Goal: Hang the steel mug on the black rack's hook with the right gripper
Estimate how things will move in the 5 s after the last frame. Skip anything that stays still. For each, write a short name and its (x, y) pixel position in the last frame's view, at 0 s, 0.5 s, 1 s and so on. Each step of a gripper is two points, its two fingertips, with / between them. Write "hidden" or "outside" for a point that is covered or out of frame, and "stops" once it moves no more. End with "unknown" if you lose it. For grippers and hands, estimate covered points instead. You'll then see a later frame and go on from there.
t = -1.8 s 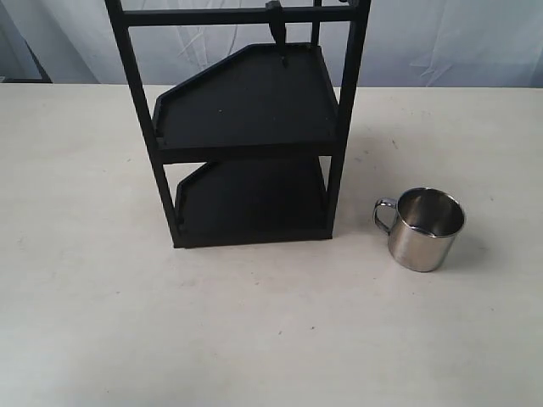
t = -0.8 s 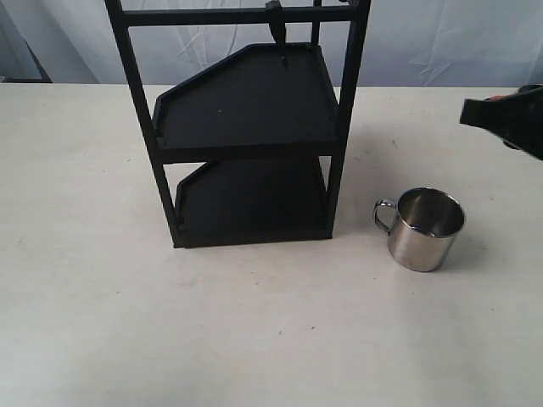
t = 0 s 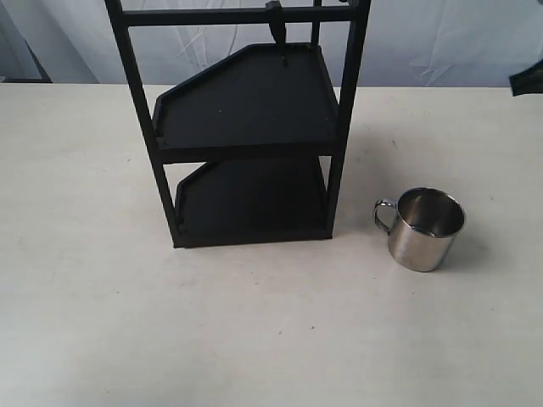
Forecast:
steel mug: (423, 229) (423, 229) (423, 229) (423, 229) (423, 229) (423, 229) (423, 227) (419, 226) (388, 234) (299, 158) (280, 117)
robot's right gripper: outside outside outside outside (377, 58)/(377, 58) (471, 178)/(471, 178) (446, 197)/(490, 195) (456, 211)/(459, 211) (426, 245)/(429, 246) (341, 143)/(343, 144) (324, 125)/(326, 126)

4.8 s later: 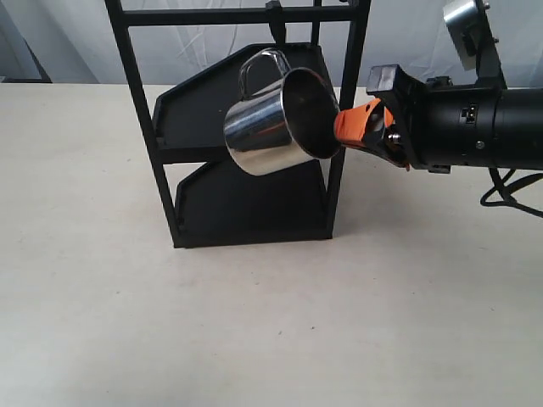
steel mug: (281, 119) (278, 114) (307, 111) (333, 109) (338, 108) (328, 106) stops
black rack with hook: (248, 129) (248, 129) (257, 126) (269, 123) (275, 121) stops
robot's right gripper: (327, 130)/(328, 131) (325, 124)/(326, 125) (355, 119)/(356, 121) (377, 121)/(379, 122) (370, 115)/(397, 128) (381, 130)/(411, 141) (441, 96)/(444, 96) (457, 78)/(457, 78) outside outside outside

